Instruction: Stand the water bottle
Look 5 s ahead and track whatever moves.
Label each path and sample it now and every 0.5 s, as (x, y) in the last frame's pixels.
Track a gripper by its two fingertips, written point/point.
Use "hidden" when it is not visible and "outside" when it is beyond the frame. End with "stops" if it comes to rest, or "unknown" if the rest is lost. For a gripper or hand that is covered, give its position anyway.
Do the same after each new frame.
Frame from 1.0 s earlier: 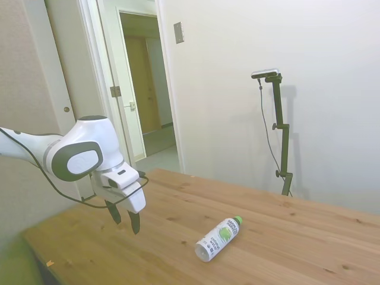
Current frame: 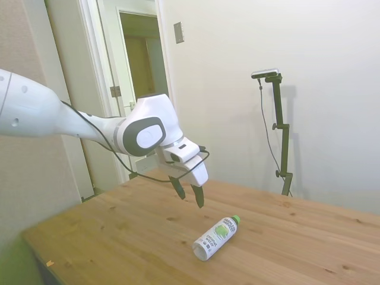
white bottle with green cap: (216, 238) (217, 238) (217, 238) (217, 238) (217, 238) (213, 236) (213, 226) (230, 206) (245, 200) (251, 192) (257, 194)
gripper: (200, 204)/(184, 197) (235, 208)/(218, 200) (247, 220)/(231, 211) (245, 226)/(229, 217) (242, 225)/(227, 216) (239, 225)/(230, 220) (233, 218)/(229, 215) (253, 191)/(250, 188) (266, 176)/(263, 173) (265, 169)/(262, 166) (265, 171)/(262, 168)

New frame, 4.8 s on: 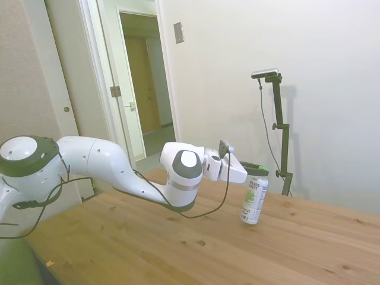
white bottle with green cap: (255, 196) (258, 190) (261, 188) (262, 190) (264, 193) (265, 195) stops
gripper: (263, 166)/(261, 163) (265, 167)/(262, 164) (263, 164)/(261, 161) (264, 166)/(262, 164) (266, 170)/(264, 167) (266, 171)/(264, 168) (266, 171)/(261, 166) (266, 169)/(259, 161) (253, 157)/(245, 150) (244, 170)/(234, 163) (232, 176)/(220, 171)

